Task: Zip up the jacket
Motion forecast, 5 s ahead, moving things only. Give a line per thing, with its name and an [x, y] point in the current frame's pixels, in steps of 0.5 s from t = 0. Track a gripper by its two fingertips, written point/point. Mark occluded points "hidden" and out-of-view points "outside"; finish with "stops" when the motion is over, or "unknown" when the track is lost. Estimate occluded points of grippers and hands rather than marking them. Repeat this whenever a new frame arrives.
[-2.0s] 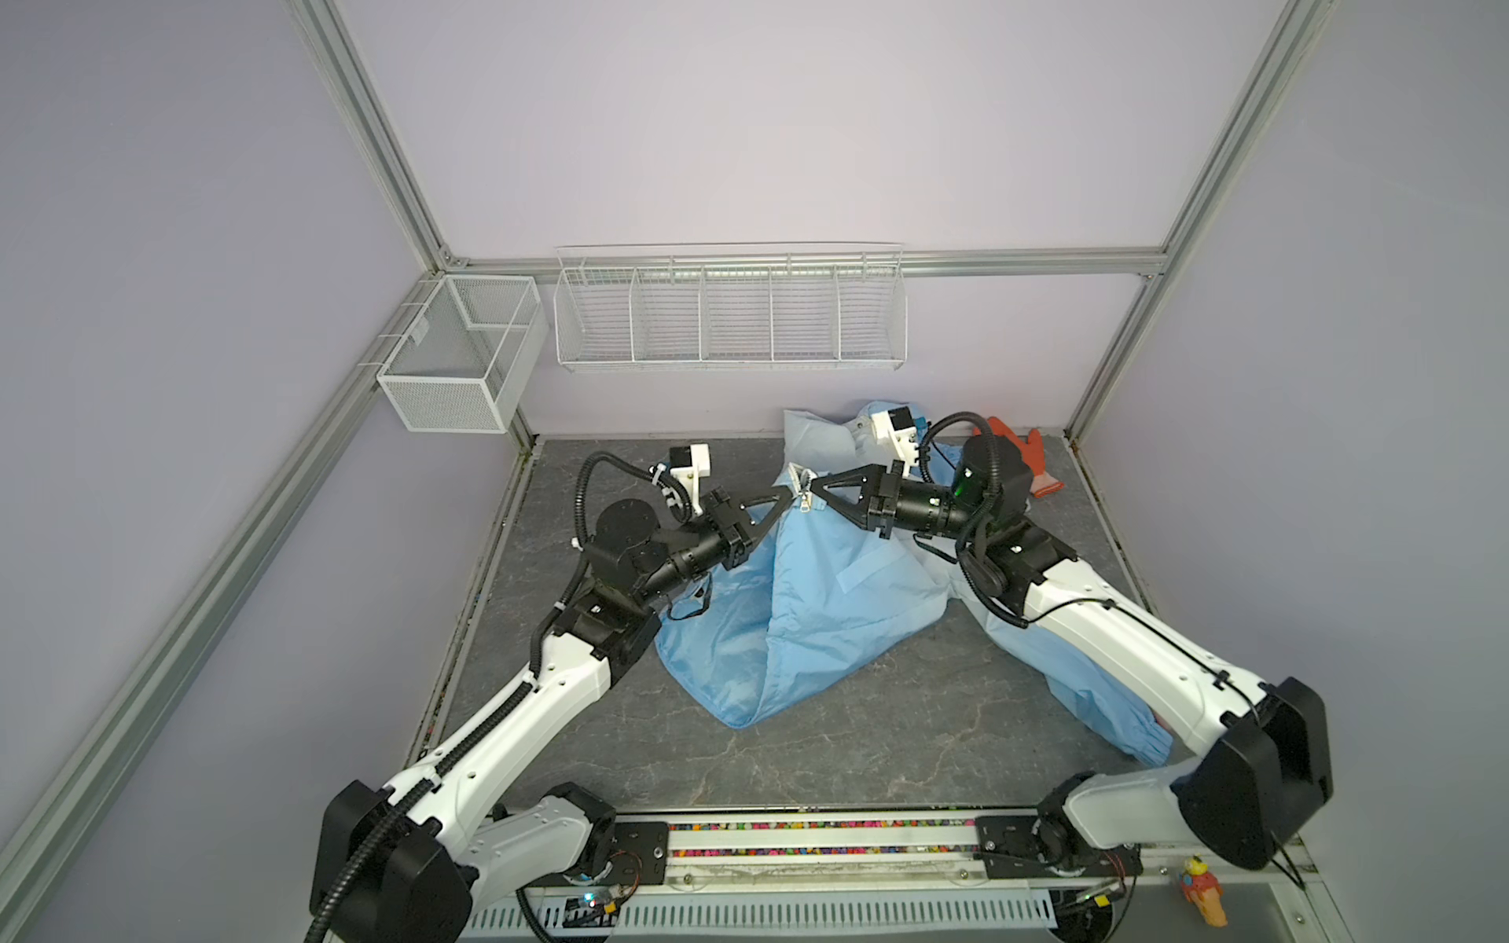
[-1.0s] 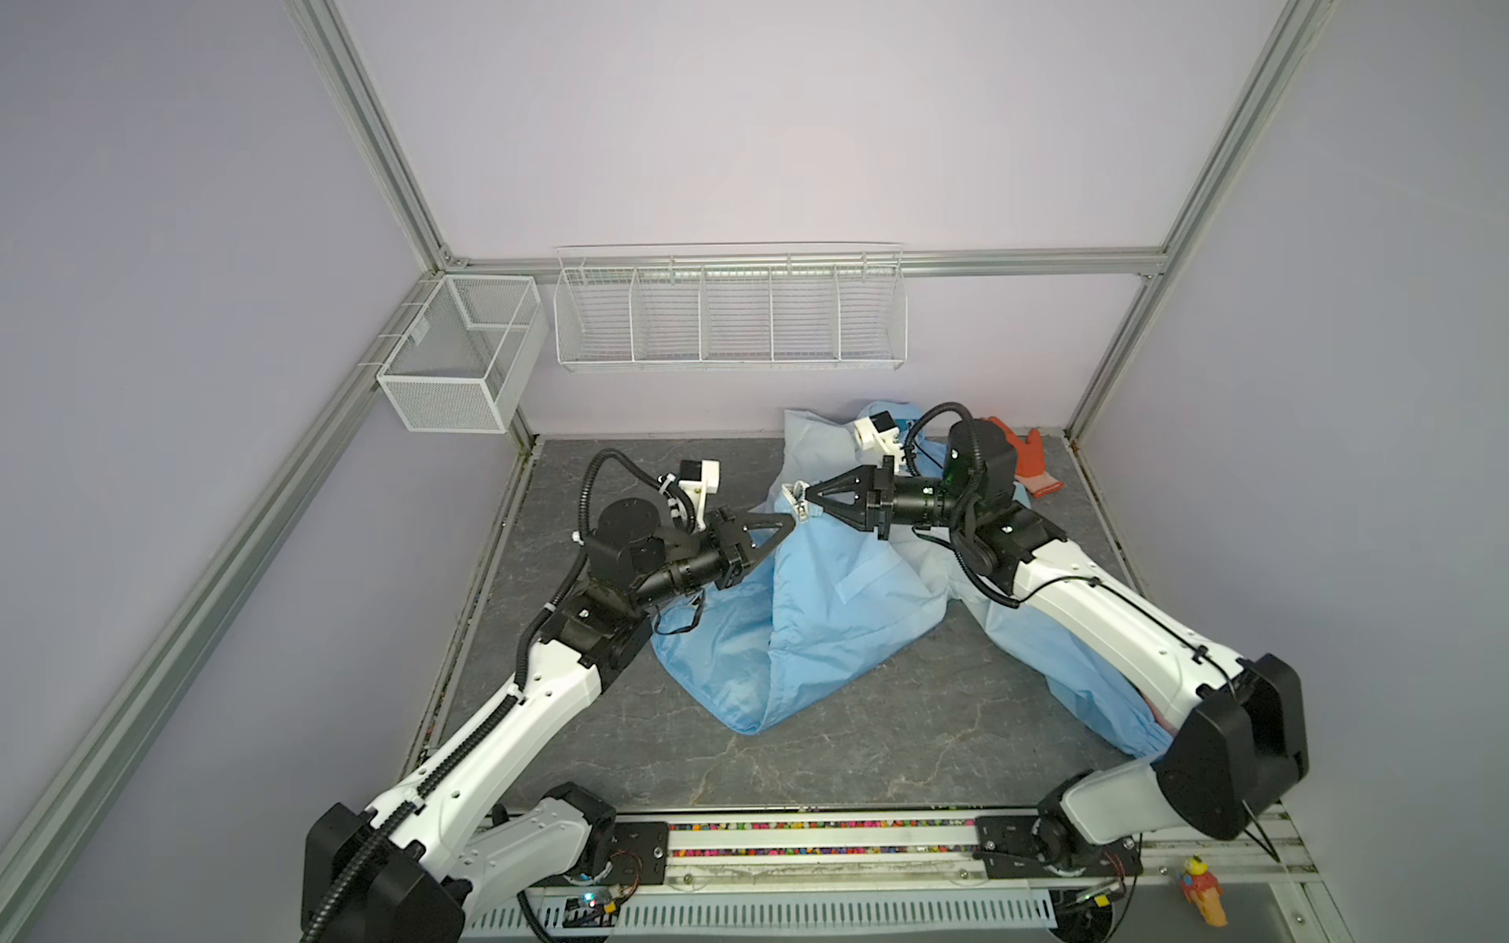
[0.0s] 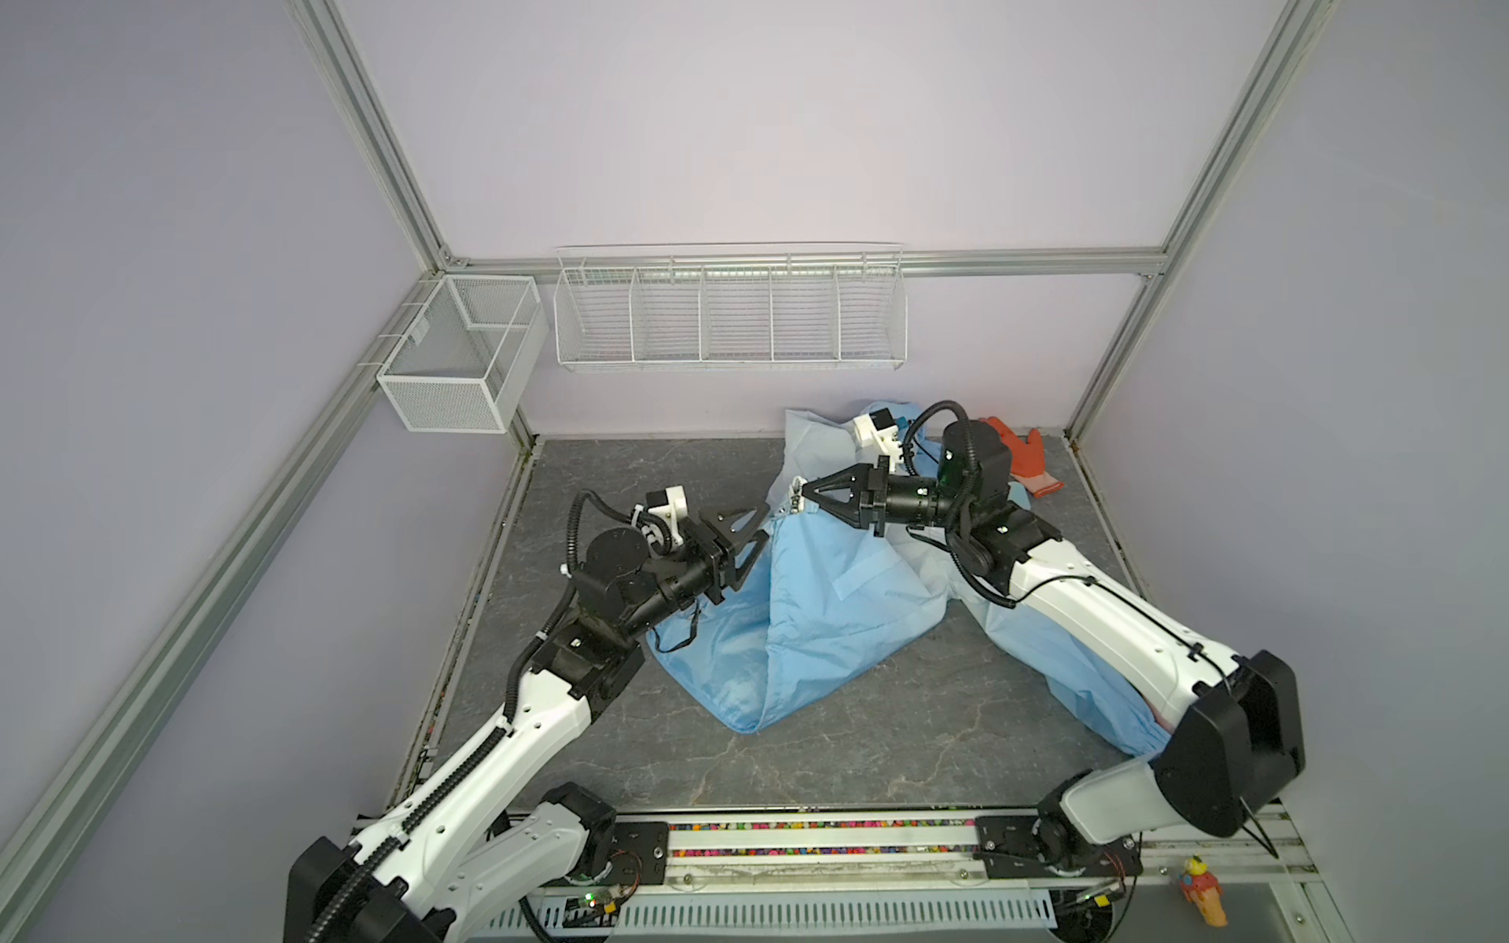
robot's left gripper: [764, 533]/[766, 507] [771, 525]/[768, 497] [775, 512]/[773, 489] [783, 502]/[783, 500] [788, 505]/[788, 503] [789, 513]/[789, 512] [795, 519]/[795, 517] [795, 524]/[795, 523] stops
robot's right gripper: [802, 491]/[802, 492] [799, 495]/[799, 496] [797, 498]/[797, 499] [798, 493]/[798, 494] [802, 489]/[803, 491] [806, 506]/[808, 510] [842, 508]/[860, 526] [818, 538]/[838, 535] [804, 563]/[825, 549] stops

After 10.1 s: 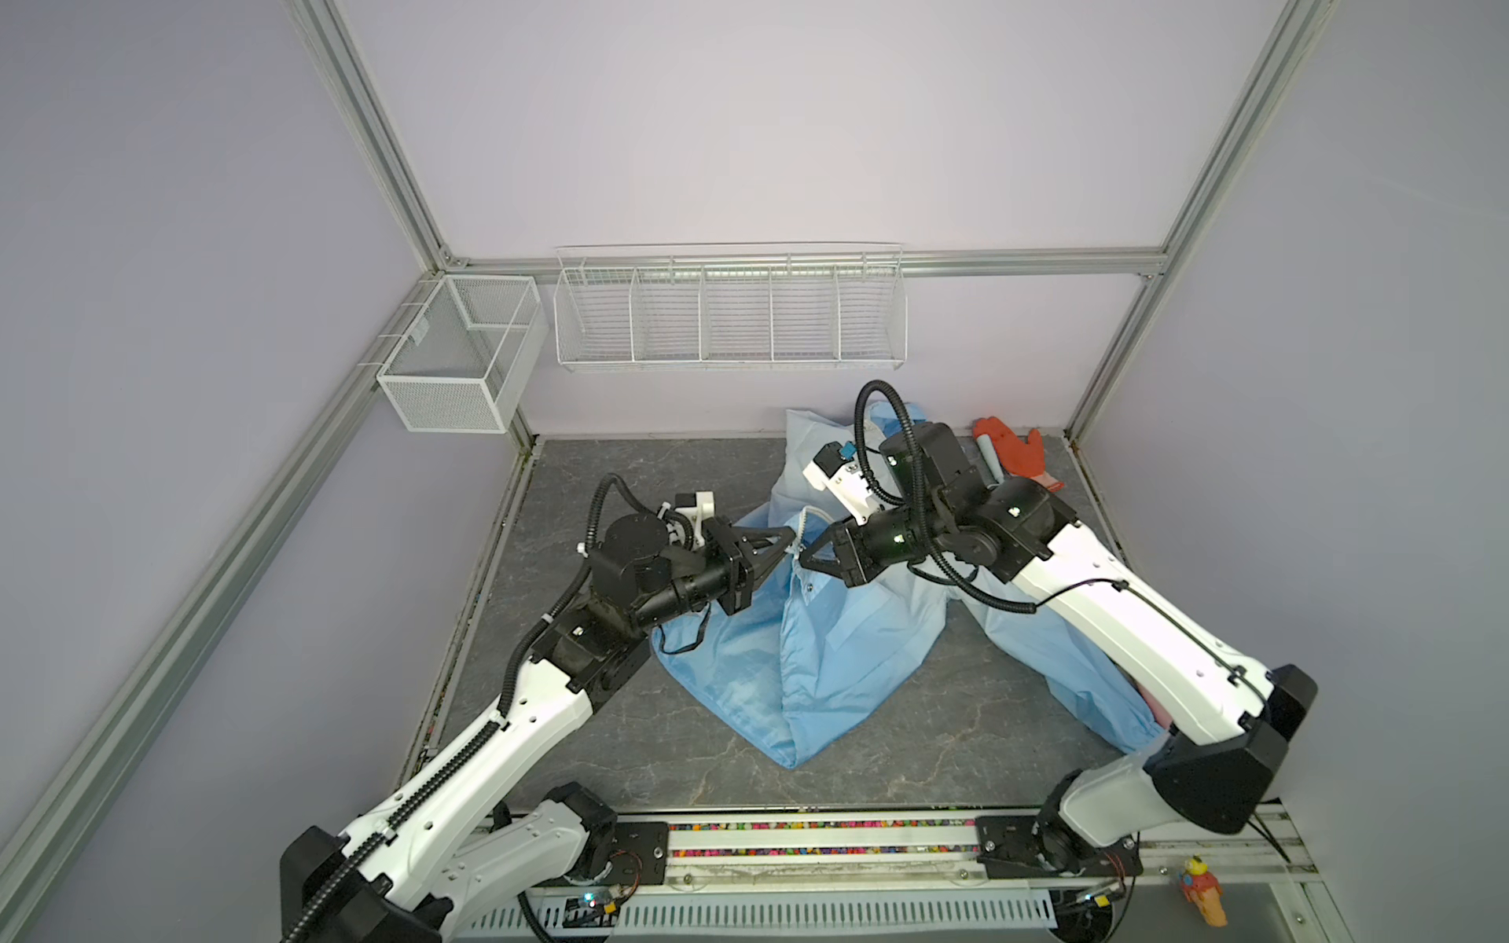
robot's left gripper: [791, 538]/[792, 536] [788, 549]/[788, 548] [779, 562]/[784, 538] [765, 591]/[772, 564] [745, 595]/[756, 575] [753, 592]/[763, 576] [762, 580]/[762, 578] [750, 597]/[751, 596] [753, 605]/[762, 583] [761, 599]/[768, 577] [760, 588]/[761, 585]
robot's right gripper: [801, 561]/[802, 560] [805, 559]/[807, 558] [796, 564]/[798, 563] [783, 570]/[785, 569] [770, 576]/[772, 576] [763, 575]/[765, 575] [763, 570]/[765, 570] [778, 583]/[780, 583] [780, 585]/[782, 585] [774, 591]/[776, 591] [771, 594]/[773, 594]

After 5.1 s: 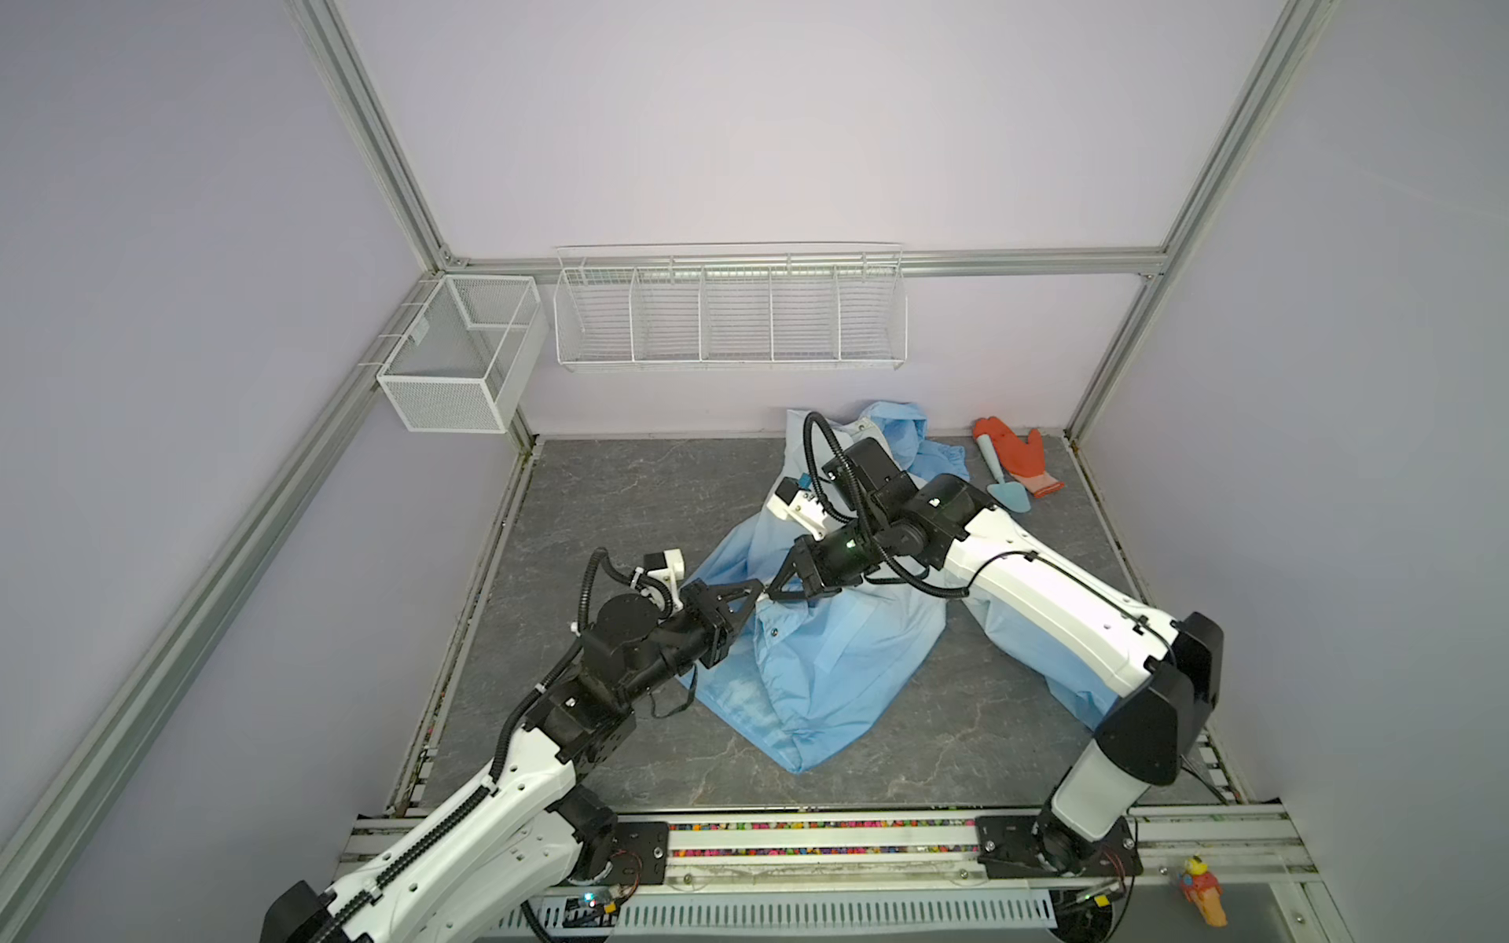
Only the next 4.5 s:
light blue jacket: [879, 601] [879, 601] [874, 597] [857, 583] [836, 564] [815, 546] [855, 468] [849, 546] [842, 560] [842, 561]
robot's left gripper: [759, 588]/[759, 586] [749, 604]/[750, 602] [715, 621]/[716, 620] [627, 594]/[629, 593] [582, 520]/[584, 519] [587, 436]/[589, 435] [556, 388]/[558, 387] [590, 537]/[593, 535] [533, 545]/[590, 509] [524, 586]/[587, 560]
robot's right gripper: [771, 594]/[772, 594] [781, 605]/[782, 605] [841, 570]/[843, 570] [905, 497]/[907, 497] [936, 450]/[938, 450] [943, 404]/[944, 405] [1007, 284]/[1008, 285] [981, 506]/[984, 508] [1020, 471]/[1068, 494] [1036, 538]/[1090, 554]

